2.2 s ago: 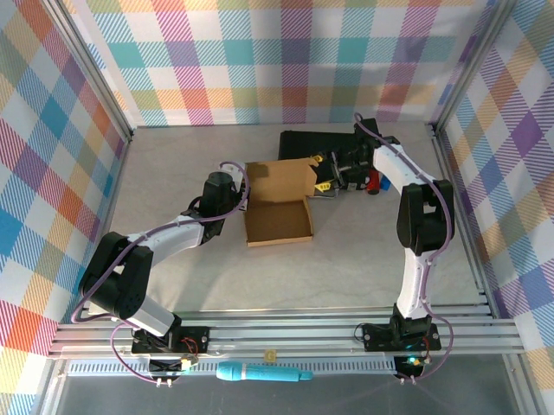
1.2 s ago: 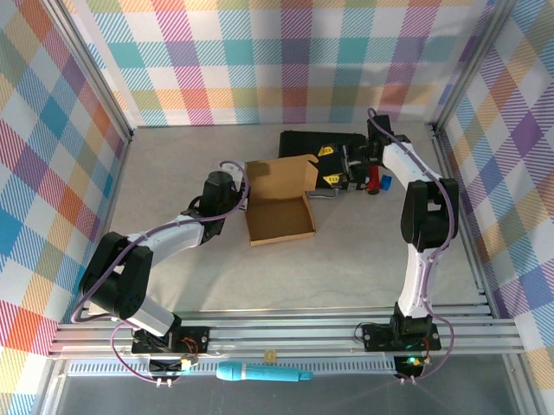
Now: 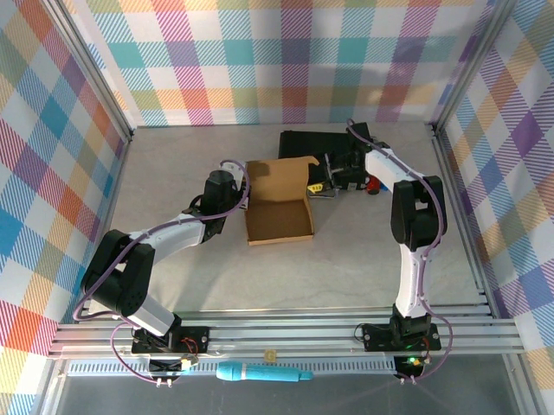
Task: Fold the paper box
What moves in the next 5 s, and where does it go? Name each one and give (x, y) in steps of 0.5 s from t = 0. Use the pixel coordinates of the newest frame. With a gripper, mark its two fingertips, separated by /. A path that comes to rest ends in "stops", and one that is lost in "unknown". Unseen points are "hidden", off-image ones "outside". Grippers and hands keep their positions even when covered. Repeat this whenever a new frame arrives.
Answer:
robot's left gripper: (244, 182)/(244, 182) (243, 181)/(243, 181) (241, 178)/(246, 179) (237, 177)/(252, 169) (208, 174)/(212, 155) (221, 196)/(223, 177) (232, 195)/(234, 178) (214, 188)/(215, 168) (235, 189)/(237, 171) (243, 184)/(244, 174) (243, 201)/(245, 193)
robot's right gripper: (302, 166)/(307, 186) (298, 171)/(302, 185) (298, 177)/(299, 183) (298, 180)/(299, 181) (298, 183)/(298, 183) (298, 180)/(298, 181) (297, 174)/(297, 174) (299, 173)/(299, 174) (299, 172)/(300, 173) (301, 174)/(301, 174) (300, 185)/(301, 185)

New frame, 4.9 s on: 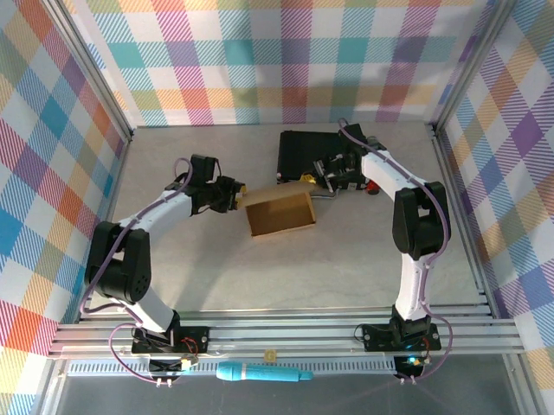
brown cardboard box: (280, 209) (282, 220) (286, 225) (287, 226) (288, 227) (289, 228) (290, 229) (291, 231) (288, 227) (287, 225) (285, 214)
robot's left gripper: (244, 199)/(245, 191) (243, 203)/(246, 197) (243, 219)/(248, 212) (243, 227)/(251, 218) (245, 232)/(252, 224) (244, 233)/(252, 225) (248, 237)/(259, 226) (257, 232)/(260, 228) (254, 229)/(254, 229) (252, 229)/(252, 229) (234, 222)/(244, 209)
robot's right gripper: (301, 183)/(301, 184) (302, 196)/(303, 196) (306, 203)/(310, 208) (308, 208)/(315, 213) (313, 215)/(321, 219) (317, 214)/(327, 217) (318, 223)/(327, 226) (314, 221)/(327, 225) (315, 215)/(328, 223) (303, 211)/(312, 219) (303, 202)/(308, 211)

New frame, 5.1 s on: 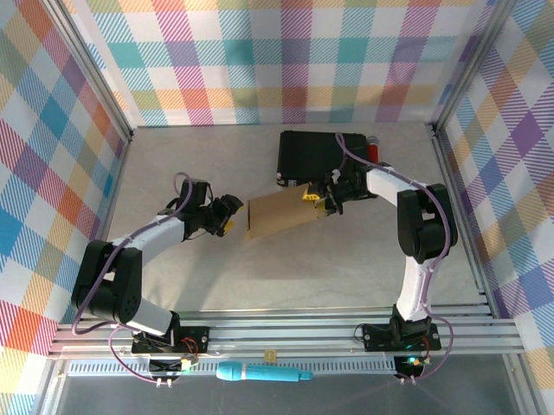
brown cardboard box: (285, 212) (283, 207) (282, 206) (286, 205) (280, 210) (250, 216) (246, 222) stops
robot's left gripper: (232, 223)/(241, 208) (240, 215)/(240, 195) (254, 219)/(253, 199) (264, 211)/(262, 199) (255, 219)/(253, 206) (220, 237)/(219, 225) stops
robot's right gripper: (304, 200)/(308, 209) (305, 195)/(309, 206) (305, 193)/(309, 205) (308, 194)/(312, 206) (309, 188)/(318, 207) (308, 186)/(317, 187) (295, 209)/(302, 204) (286, 204)/(292, 198) (285, 201)/(286, 200) stops

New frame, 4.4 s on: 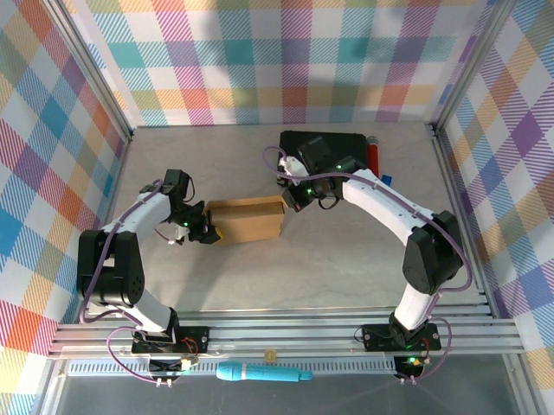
robot's left gripper: (220, 237)/(219, 227) (221, 237)/(219, 227) (221, 237)/(220, 227) (222, 237)/(220, 227) (222, 238)/(220, 228) (214, 242)/(211, 216) (178, 211)/(183, 199) (199, 191)/(206, 187) (204, 209)/(214, 207) (208, 210)/(219, 211) (211, 207)/(219, 208)

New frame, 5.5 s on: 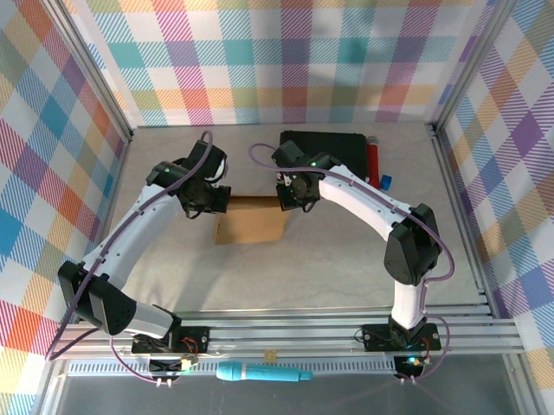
brown cardboard box: (252, 220) (254, 220) (256, 220) (258, 222) (262, 224) (265, 226) (267, 229) (269, 232) (272, 234) stops
robot's left gripper: (218, 204)/(218, 204) (220, 204)/(220, 204) (223, 206)/(223, 206) (226, 207)/(226, 207) (231, 208)/(231, 208) (234, 213)/(234, 213) (236, 211)/(236, 211) (235, 220)/(235, 220) (237, 226)/(237, 226) (237, 229)/(237, 229) (237, 233)/(237, 233)

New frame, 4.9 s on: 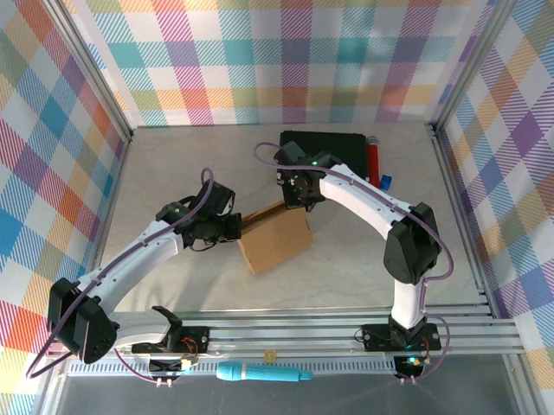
robot's left gripper: (237, 232)/(237, 232) (235, 233)/(235, 233) (235, 231)/(235, 231) (236, 231)/(236, 231) (241, 229)/(241, 229) (241, 232)/(241, 232) (242, 235)/(242, 235) (233, 236)/(251, 234) (231, 246)/(239, 228) (242, 244)/(243, 230) (245, 238)/(245, 236)
robot's right gripper: (297, 202)/(298, 202) (293, 205)/(299, 204) (290, 211)/(305, 212) (291, 208)/(308, 217) (303, 214)/(320, 227) (297, 213)/(309, 234) (297, 218)/(304, 233) stops

